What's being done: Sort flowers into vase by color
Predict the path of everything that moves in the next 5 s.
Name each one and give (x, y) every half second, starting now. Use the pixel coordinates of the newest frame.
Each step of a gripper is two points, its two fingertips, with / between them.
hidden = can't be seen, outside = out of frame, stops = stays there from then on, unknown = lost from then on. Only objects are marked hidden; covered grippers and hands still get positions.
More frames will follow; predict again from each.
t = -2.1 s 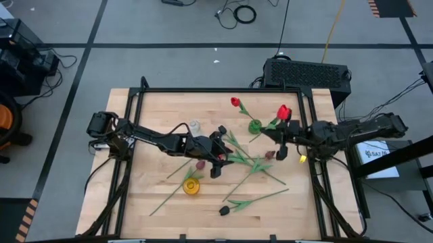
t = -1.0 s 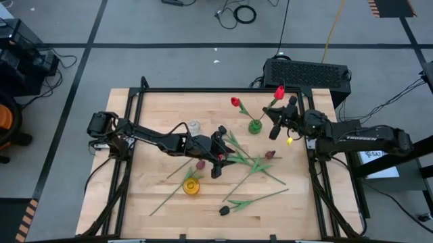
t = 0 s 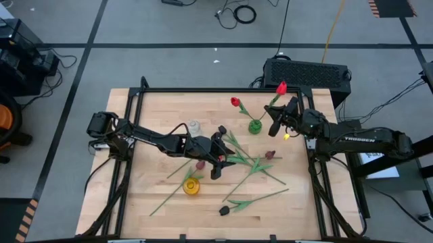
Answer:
robot's left gripper: (234, 153)/(235, 163) (234, 153)/(235, 163) (232, 154)/(232, 164) (232, 154)/(232, 164) (229, 155)/(229, 165) (223, 154)/(223, 164) (222, 151)/(222, 161) (221, 155)/(221, 165) (220, 155)/(220, 164) (220, 153)/(220, 162) (218, 152)/(218, 161)
robot's right gripper: (264, 107)/(264, 106) (261, 108)/(264, 105) (261, 109)/(270, 100) (266, 114)/(277, 105) (268, 124)/(277, 116) (267, 136)/(274, 128) (270, 150)/(277, 142) (269, 163)/(273, 153) (264, 173)/(263, 160) stops

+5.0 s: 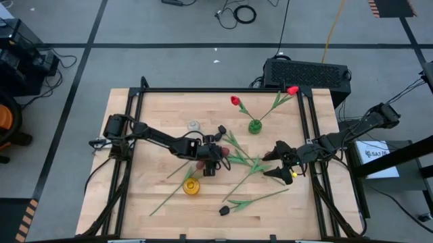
red tulip: (245, 159) (245, 159) (239, 157) (229, 155) (224, 152) (221, 148) (218, 144) (219, 144) (220, 145) stops
purple tulip: (252, 171) (252, 171) (249, 172) (244, 174) (242, 177) (241, 182) (241, 186) stops
purple tulip: (249, 164) (249, 164) (245, 163) (238, 161) (238, 159) (242, 156) (247, 153) stops
robot's left gripper: (218, 152)/(218, 161) (217, 151)/(217, 160) (216, 153)/(216, 158) (209, 152)/(209, 158) (202, 141)/(202, 147) (204, 135)/(204, 142) (202, 130)/(202, 137) (204, 131)/(203, 138) (205, 134)/(204, 141) stops
robot's right gripper: (264, 174)/(262, 161) (264, 174)/(262, 161) (264, 174)/(262, 161) (263, 173)/(262, 159) (263, 173)/(260, 159) (257, 168)/(255, 152) (250, 164)/(249, 148) (230, 159)/(233, 142) (220, 157)/(223, 141) (219, 153)/(222, 144) (221, 149)/(221, 148)

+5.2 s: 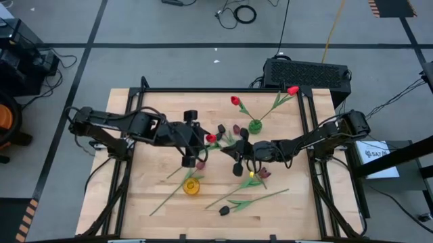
red tulip: (223, 147) (227, 145) (242, 146) (259, 148) (256, 152) (255, 156) (256, 159) (261, 152) (267, 139) (273, 127) (276, 122)
robot's left gripper: (210, 133)/(209, 144) (199, 129)/(203, 146) (210, 144)/(214, 160) (234, 154)/(237, 170) (240, 157)/(242, 170) (242, 164)/(242, 165) (241, 164)/(241, 164) (241, 163)/(241, 164) (236, 157)/(237, 166) (229, 152)/(230, 163) (226, 146)/(226, 158)
robot's right gripper: (220, 150)/(220, 149) (230, 151)/(230, 150) (243, 150)/(243, 150) (249, 153)/(249, 153) (245, 156)/(245, 156) (243, 157)/(243, 156) (245, 162)/(245, 156) (247, 159)/(247, 157) (251, 155)/(251, 155) (264, 125)/(264, 125) (266, 122)/(266, 122)

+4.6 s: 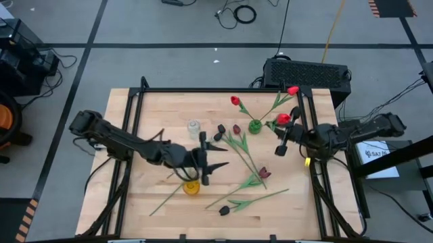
robot's left gripper: (228, 150)/(229, 162) (225, 146)/(226, 157) (225, 146)/(225, 158) (225, 146)/(225, 157) (225, 146)/(225, 158) (225, 146)/(225, 158) (224, 147)/(224, 158) (223, 147)/(223, 159) (222, 148)/(222, 159) stops
robot's right gripper: (266, 123)/(266, 123) (267, 120)/(267, 120) (265, 119)/(266, 119) (263, 119)/(263, 118) (261, 118)/(261, 118) (261, 119)/(261, 118) (259, 127)/(261, 121) (259, 133)/(264, 122) (262, 140)/(266, 129) (263, 148)/(267, 141) (259, 155)/(262, 150)

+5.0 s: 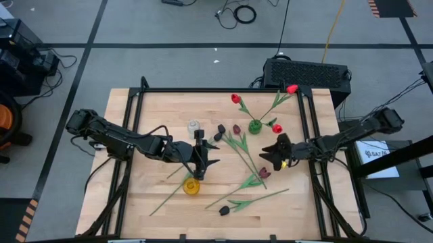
purple tulip: (241, 187) (241, 187) (241, 187) (241, 187) (241, 187) (241, 187) (246, 189) (246, 188) (250, 198) stops
purple tulip: (248, 153) (248, 153) (248, 153) (248, 153) (248, 153) (248, 153) (241, 154) (236, 152) stops
black tulip: (237, 150) (237, 150) (237, 150) (237, 150) (237, 150) (237, 150) (231, 158) stops
black tulip: (198, 153) (198, 153) (198, 153) (198, 153) (198, 153) (198, 153) (188, 163) (183, 168) stops
robot's left gripper: (219, 148)/(219, 159) (219, 148)/(219, 159) (219, 148)/(219, 159) (218, 148)/(218, 159) (218, 148)/(218, 159) (219, 146)/(219, 157) (218, 146)/(218, 157) (218, 146)/(218, 157) (219, 146)/(219, 157) (212, 142)/(213, 155) (206, 154)/(205, 166)
robot's right gripper: (259, 155)/(262, 150) (253, 157)/(256, 153) (245, 162)/(248, 157) (248, 162)/(253, 154) (249, 161)/(253, 155) (249, 161)/(252, 155) (246, 160)/(247, 160) (245, 158)/(245, 158) (242, 158)/(242, 158) (244, 155)/(244, 155) (244, 154)/(244, 154)

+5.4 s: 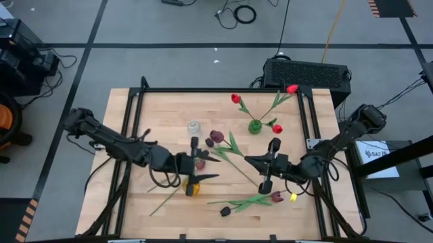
purple tulip: (235, 150) (235, 151) (235, 151) (233, 151) (232, 152) (227, 149) (196, 131) (171, 114) (167, 112) (169, 110) (173, 111)
robot's left gripper: (221, 161)/(220, 174) (236, 154)/(235, 167) (240, 150)/(240, 163) (241, 151)/(241, 160) (241, 156)/(241, 157) (236, 153)/(235, 154) (201, 128)/(201, 129) (179, 115)/(179, 115) (172, 113)/(172, 114) (174, 111)/(174, 112) (179, 112)/(179, 113)

